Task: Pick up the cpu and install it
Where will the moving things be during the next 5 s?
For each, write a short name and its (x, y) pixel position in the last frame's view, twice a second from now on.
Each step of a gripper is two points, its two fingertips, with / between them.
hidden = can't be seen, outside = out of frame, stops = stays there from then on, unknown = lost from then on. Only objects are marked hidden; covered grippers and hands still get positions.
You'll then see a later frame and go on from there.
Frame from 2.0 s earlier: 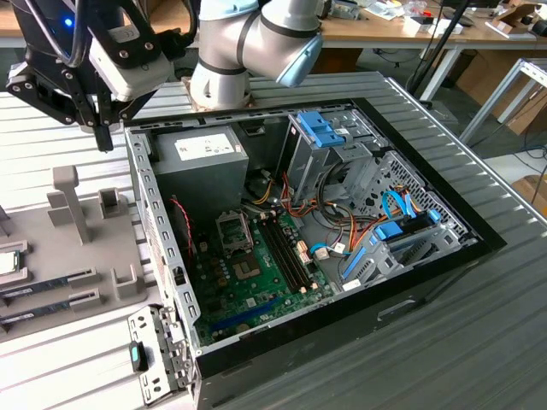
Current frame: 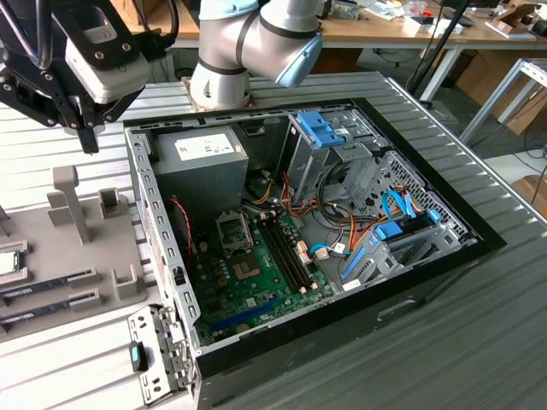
gripper: (93, 149)/(92, 149) (88, 149)/(87, 150) (70, 152)/(69, 152) (65, 153)/(64, 153) (59, 153)/(58, 153) (53, 154)/(52, 154) (47, 155)/(47, 155) (42, 156)/(41, 156) (39, 156)/(38, 156) (35, 157)/(34, 157) (31, 157)/(31, 157)

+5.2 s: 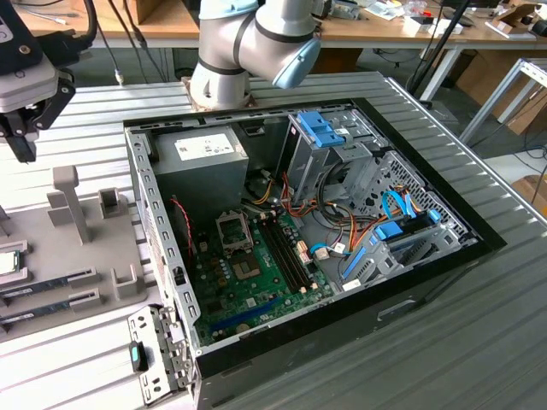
gripper: (30, 157)/(29, 157) (28, 158)/(27, 158) (26, 158)/(25, 158) (24, 158)/(23, 159) (21, 159)/(21, 159) (18, 159)/(17, 159) (13, 160)/(12, 160) (8, 161)/(7, 161) (4, 161)/(3, 161) (0, 162)/outside outside

